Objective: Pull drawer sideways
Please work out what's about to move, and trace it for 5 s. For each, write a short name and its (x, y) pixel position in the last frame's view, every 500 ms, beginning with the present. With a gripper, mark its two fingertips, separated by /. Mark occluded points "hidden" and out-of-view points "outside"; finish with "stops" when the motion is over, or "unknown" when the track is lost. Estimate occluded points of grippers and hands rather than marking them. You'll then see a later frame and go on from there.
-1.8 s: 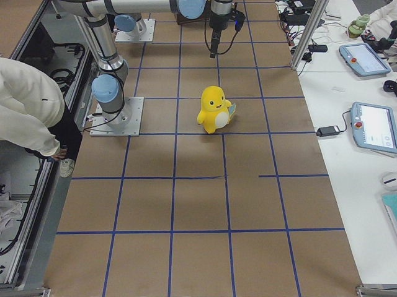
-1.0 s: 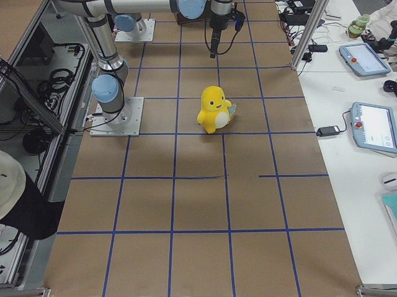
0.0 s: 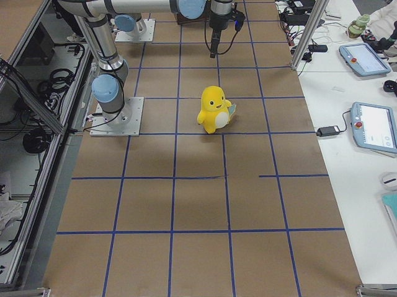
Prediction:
robot's left gripper: outside outside/(205, 6) (203, 15)/(202, 26) (205, 11)/(201, 24) (210, 0)/(204, 13) outside/(206, 9) outside/(205, 4) outside/(203, 4) outside/(204, 3) stops

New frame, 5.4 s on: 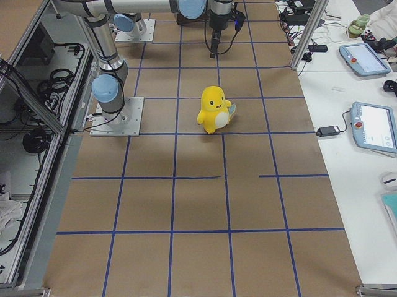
robot's left gripper: outside/(204, 0) outside/(205, 1) outside/(205, 1) outside/(206, 2) outside/(206, 3) (209, 1)/(207, 5) (210, 3)/(208, 7) (210, 4)/(208, 8) (210, 5)/(208, 9) (211, 5)/(208, 9) (213, 2)/(207, 14)

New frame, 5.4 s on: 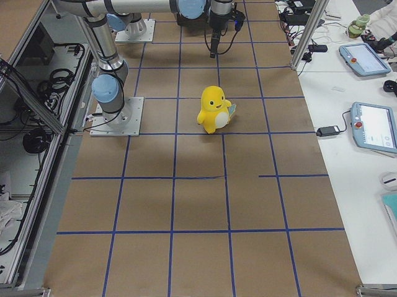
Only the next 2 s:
robot's left gripper: (212, 2)/(207, 17) (209, 1)/(209, 14) outside outside outside

